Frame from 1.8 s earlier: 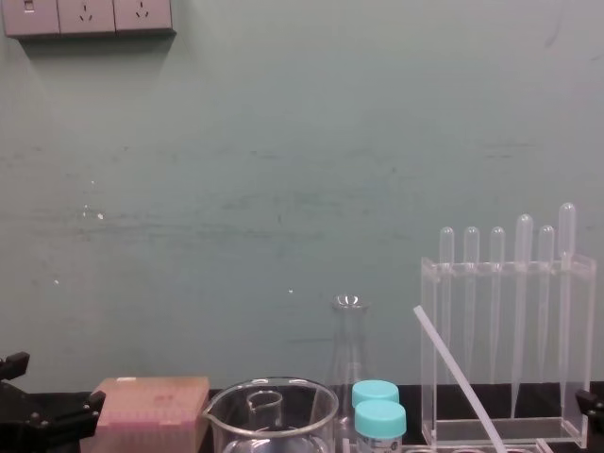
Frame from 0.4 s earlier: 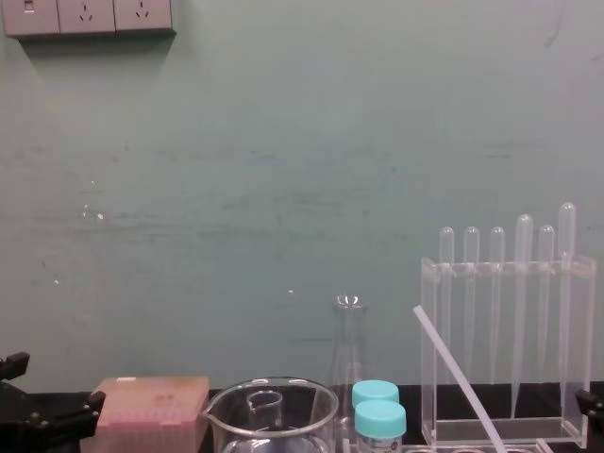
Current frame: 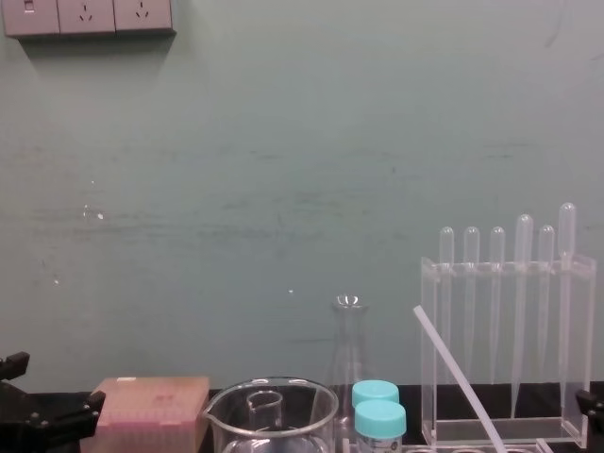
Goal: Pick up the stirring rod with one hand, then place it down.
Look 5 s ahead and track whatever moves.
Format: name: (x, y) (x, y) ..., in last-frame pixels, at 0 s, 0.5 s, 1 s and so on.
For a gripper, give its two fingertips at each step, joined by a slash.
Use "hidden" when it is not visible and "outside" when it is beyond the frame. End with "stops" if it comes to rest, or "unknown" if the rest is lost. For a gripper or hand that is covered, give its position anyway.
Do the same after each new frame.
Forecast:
white stirring rod: (484, 421) (484, 421) (484, 421) (484, 421) (484, 421) (484, 421) (484, 421) (484, 421) (484, 421) (476, 384) (471, 278)
right gripper: (580, 398)/(602, 364) (580, 398)/(602, 364) outside outside (377, 325)/(427, 289) (384, 340)/(432, 309) (390, 356)/(438, 328) (400, 353)/(431, 337) (412, 348)/(424, 341) (417, 304)/(423, 301) (431, 192)/(438, 188)

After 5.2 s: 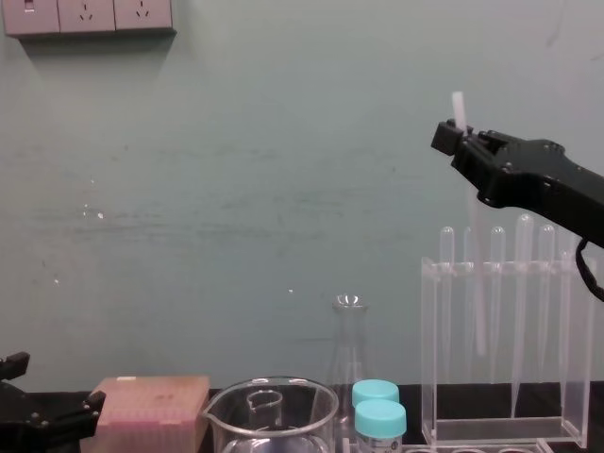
white stirring rod: (470, 224) (480, 280) (479, 275) stops
right gripper: (440, 136)/(448, 131) (446, 193)/(456, 187) (445, 186)/(455, 181) (444, 183)/(454, 178) stops

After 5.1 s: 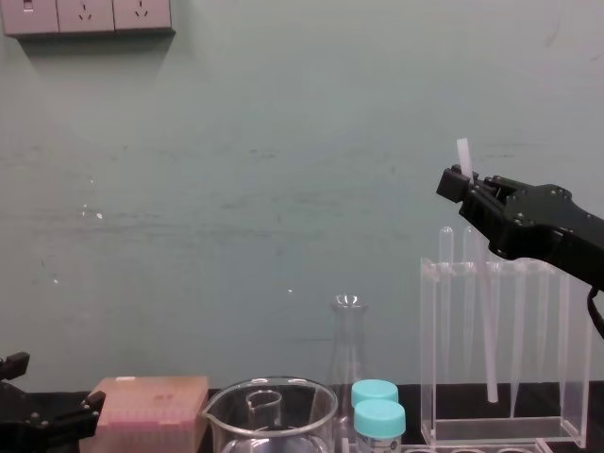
white stirring rod: (478, 271) (480, 277) (491, 312) (476, 360) (477, 380) (478, 399) (483, 419) stops
right gripper: (444, 182)/(454, 176) (444, 187)/(454, 182) (451, 223)/(461, 218) (428, 274)/(437, 269) (424, 296)/(432, 291) (419, 318)/(427, 313) (405, 322)/(429, 303) (396, 307)/(435, 278) (477, 205)/(535, 181) (494, 250)/(554, 227) (511, 295)/(573, 273)

